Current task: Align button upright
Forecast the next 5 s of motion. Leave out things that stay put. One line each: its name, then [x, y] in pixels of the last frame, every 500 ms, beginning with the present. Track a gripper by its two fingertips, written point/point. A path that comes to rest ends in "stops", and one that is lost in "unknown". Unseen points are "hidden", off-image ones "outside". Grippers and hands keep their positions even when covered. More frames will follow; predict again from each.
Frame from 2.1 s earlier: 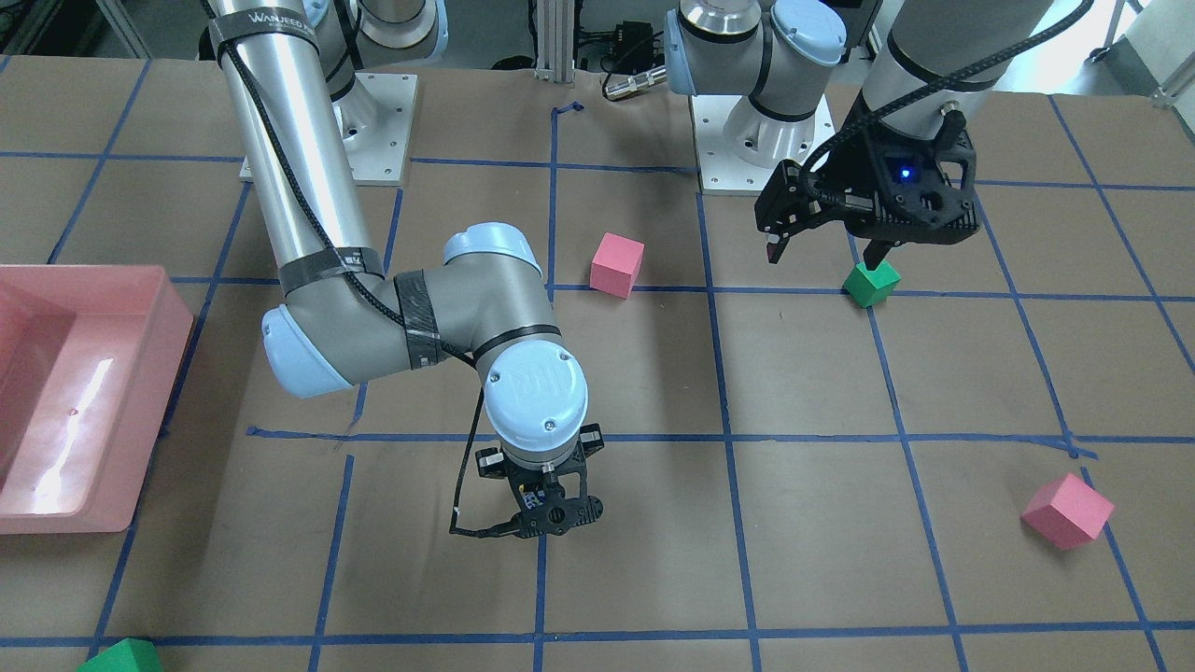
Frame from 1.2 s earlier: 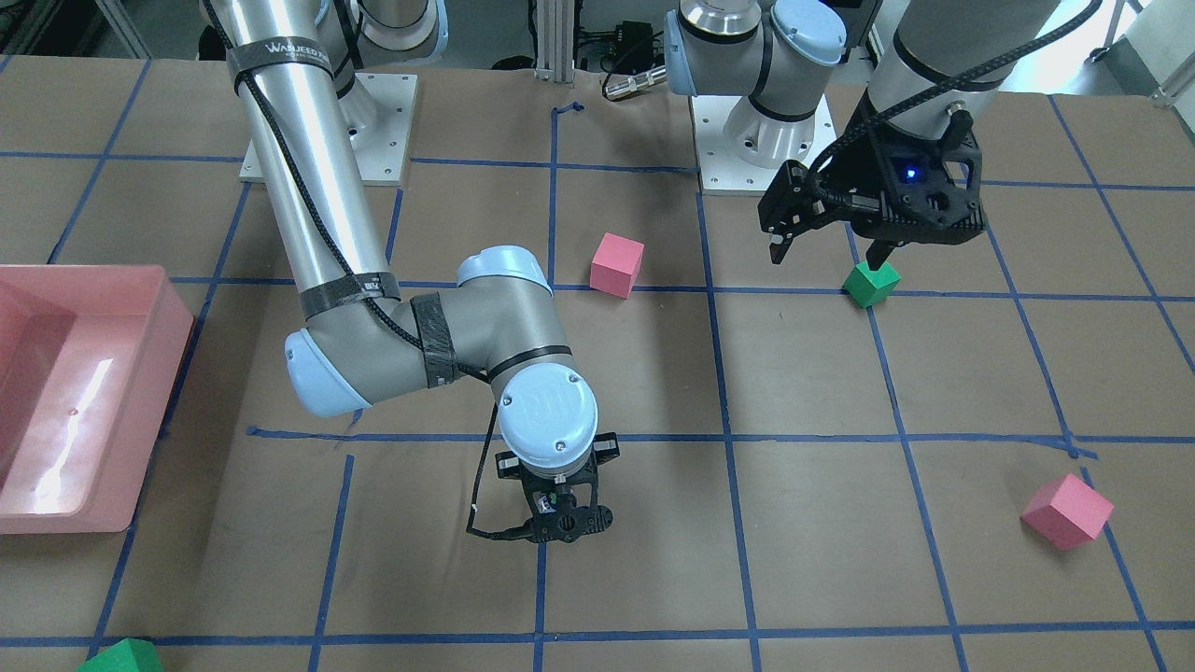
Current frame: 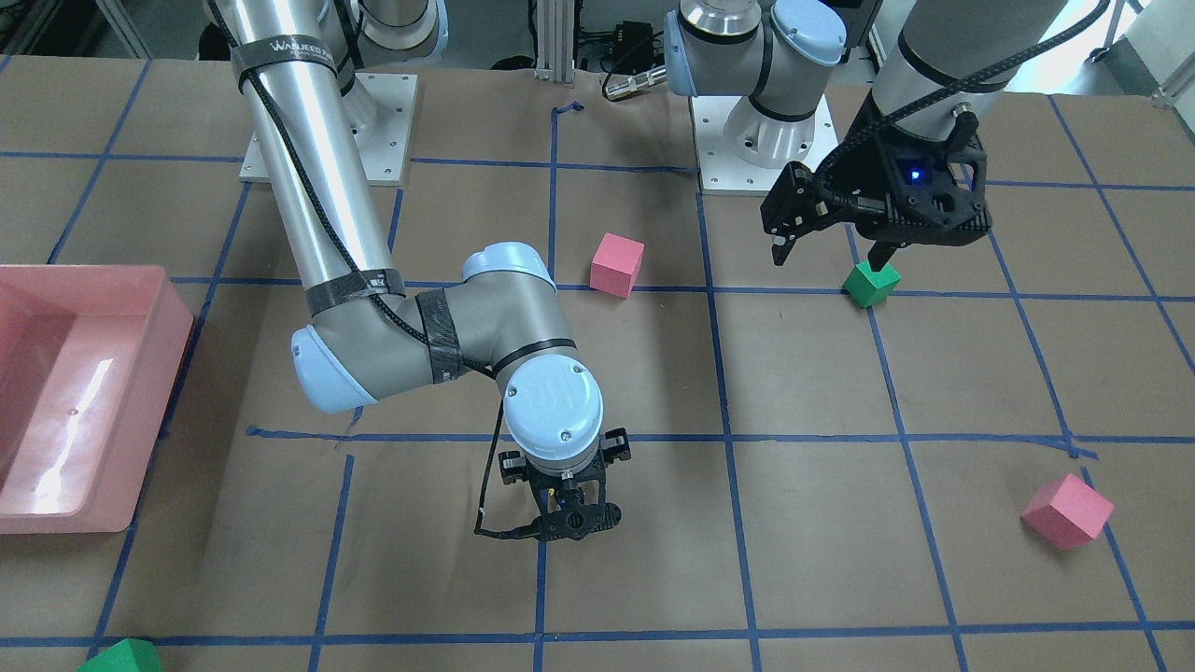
robot's right gripper: [599, 457]/[536, 470] [589, 441]/[514, 455] [464, 434]/[378, 440] [343, 400]/[252, 402] [312, 393]/[218, 399] [301, 365]/[203, 372] [298, 348]/[200, 353] [297, 327]/[198, 332] [286, 295]/[187, 298] [285, 285]/[185, 287] [288, 276]/[189, 277]

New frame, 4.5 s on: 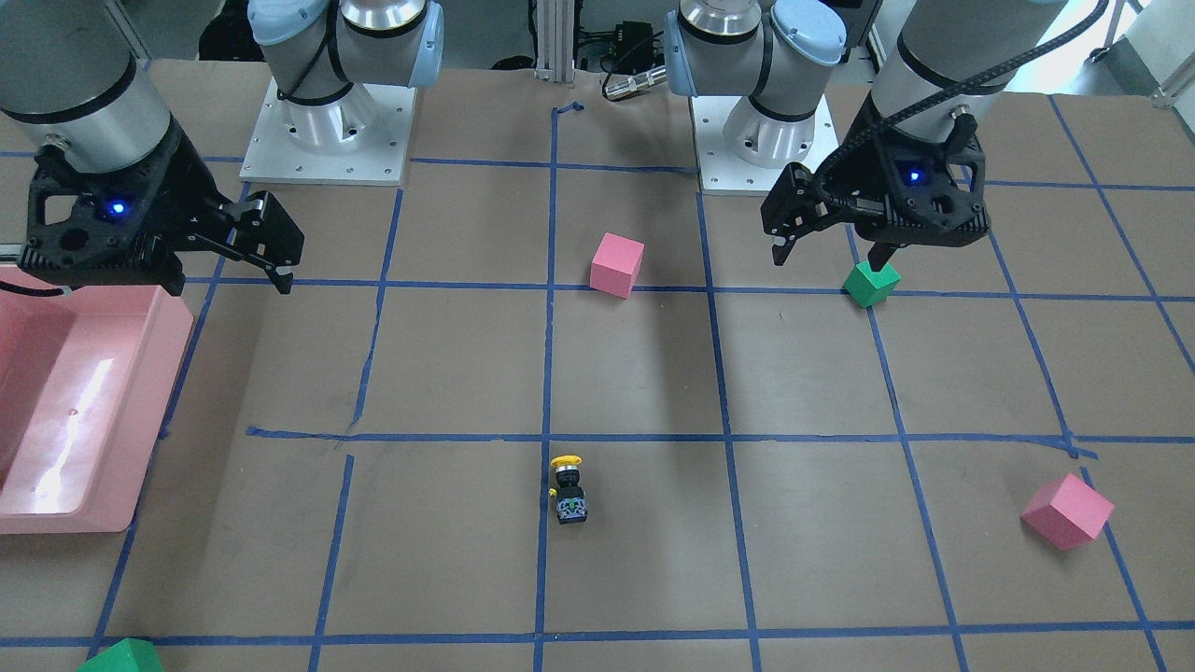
robot's left gripper: [868, 264]/[780, 260] [862, 279]/[775, 276] [816, 339]/[731, 338] [703, 386]/[624, 394] [620, 391]/[547, 405] [598, 428]/[529, 441] [592, 453]/[525, 466] [591, 455]/[525, 468] [590, 444]/[523, 449] [588, 439]/[519, 436] [586, 424]/[518, 415]

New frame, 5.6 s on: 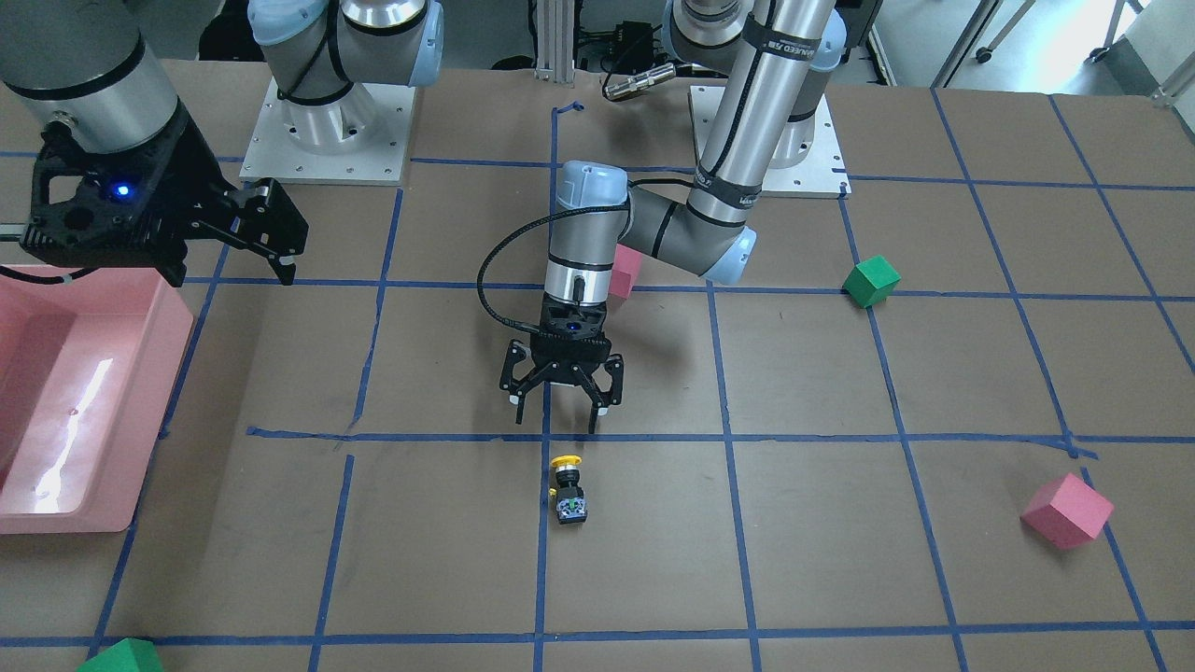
yellow-capped push button: [570, 489] [570, 489] [570, 489] [570, 489] [566, 489] [561, 476] [556, 461] [551, 441] [546, 415] [550, 418] [554, 429]
robot's left gripper: [588, 432]/[521, 424] [584, 447]/[517, 439] [589, 458]/[524, 452] [586, 468]/[531, 463] [574, 470]/[546, 467] [574, 464]/[545, 462] [569, 440]/[539, 439] [563, 406]/[532, 406] [553, 380]/[525, 382] [569, 405]/[542, 411] [561, 412]/[536, 421]

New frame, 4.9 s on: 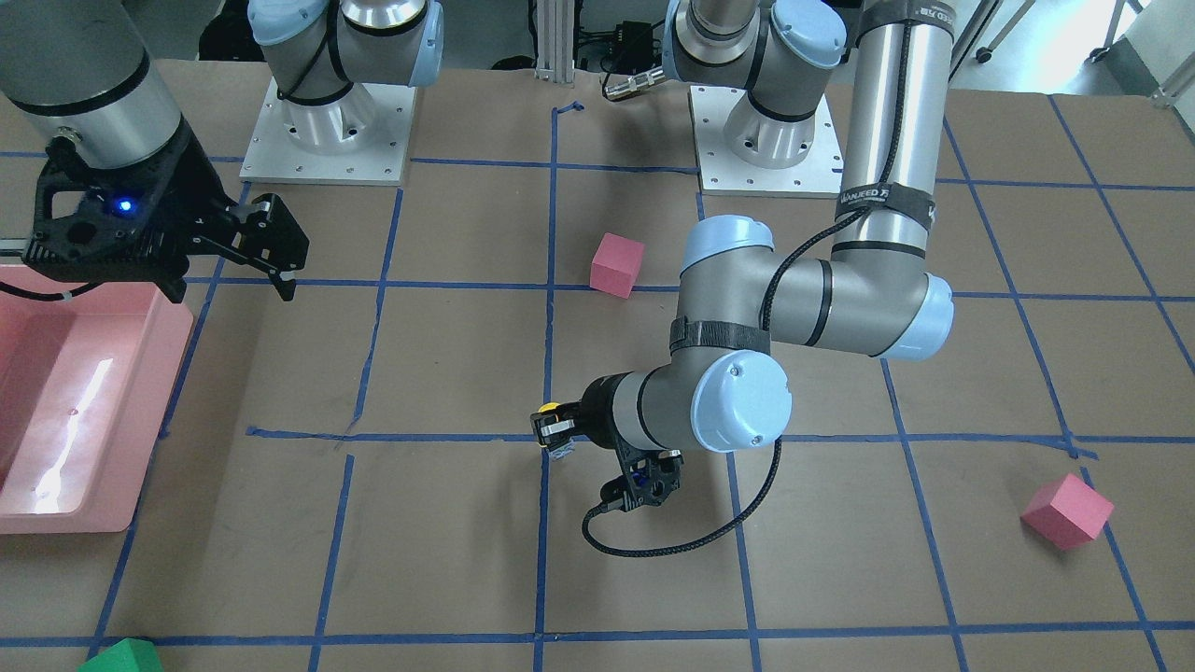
robot's left gripper: [562, 413]/[537, 422] [555, 408]/[530, 417] [558, 407]/[531, 415] [578, 398]/[522, 416] [622, 370]/[554, 382] [722, 274]/[637, 271] [810, 267]/[716, 264] [834, 275]/[741, 274] [851, 278]/[756, 277] stops
robot's right gripper: [288, 293]/[187, 295] [289, 293]/[188, 295] [289, 293]/[188, 295] [288, 293]/[188, 295] [286, 288]/[186, 289] [315, 274]/[214, 279] [332, 270]/[232, 278] [335, 276]/[236, 283] [334, 280]/[236, 286] [340, 290]/[246, 296] [346, 293]/[255, 299]

